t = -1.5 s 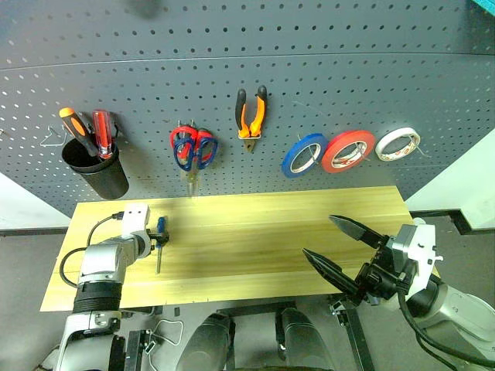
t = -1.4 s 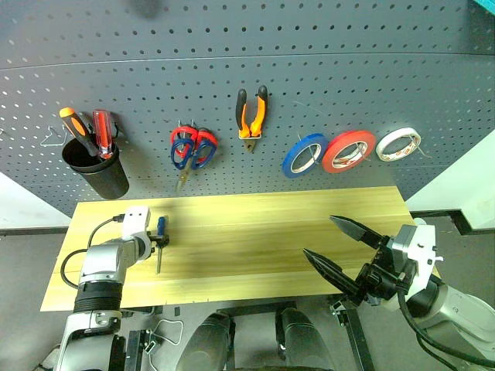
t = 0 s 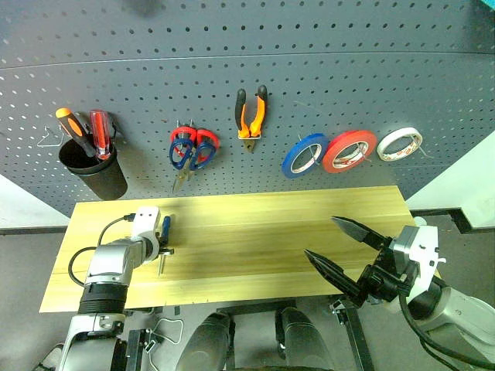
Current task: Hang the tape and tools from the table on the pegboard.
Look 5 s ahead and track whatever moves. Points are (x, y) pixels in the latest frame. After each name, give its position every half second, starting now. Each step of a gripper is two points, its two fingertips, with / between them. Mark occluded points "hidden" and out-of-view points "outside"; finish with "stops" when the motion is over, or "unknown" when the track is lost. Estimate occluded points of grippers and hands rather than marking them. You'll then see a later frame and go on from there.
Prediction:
blue screwdriver: (164, 239) (174, 241) (176, 234) (181, 230) (181, 218) (178, 192) (182, 155) (164, 97) (123, 87) (92, 90) (84, 101)
left gripper: (159, 241)/(167, 242) (169, 240)/(177, 243) (172, 233)/(181, 236) (177, 228)/(186, 231) (176, 217)/(185, 222) (171, 192)/(181, 197) (173, 157)/(185, 162) (154, 103)/(169, 107) (113, 97)/(131, 100) (83, 100)/(100, 103) (76, 109)/(92, 111)
right gripper: (305, 249)/(331, 216) (306, 249)/(333, 214) (291, 281)/(312, 243) (284, 275)/(306, 239) (291, 273)/(312, 236) (293, 270)/(314, 233) (295, 260)/(315, 222) (297, 234)/(320, 191) (295, 227)/(316, 182) stops

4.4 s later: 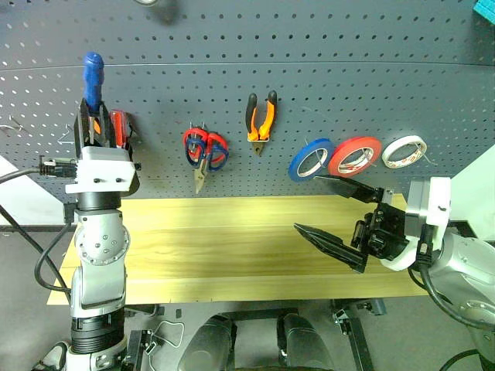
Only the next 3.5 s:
blue screwdriver: (94, 87) (85, 99) (86, 116) (91, 151) (94, 161) (96, 164) (101, 169) (104, 173)
left gripper: (84, 98)/(102, 101) (77, 107)/(94, 110) (79, 123)/(94, 124) (64, 129)/(105, 131) (100, 106)/(157, 122) (179, 70)/(233, 106) (219, 208)/(244, 230) (176, 264)/(202, 277)
right gripper: (294, 224)/(314, 177) (294, 226)/(313, 179) (296, 223)/(316, 177) (296, 218)/(316, 171) (295, 218)/(314, 172) (292, 220)/(312, 175) (300, 240)/(329, 216) (309, 278)/(340, 272)

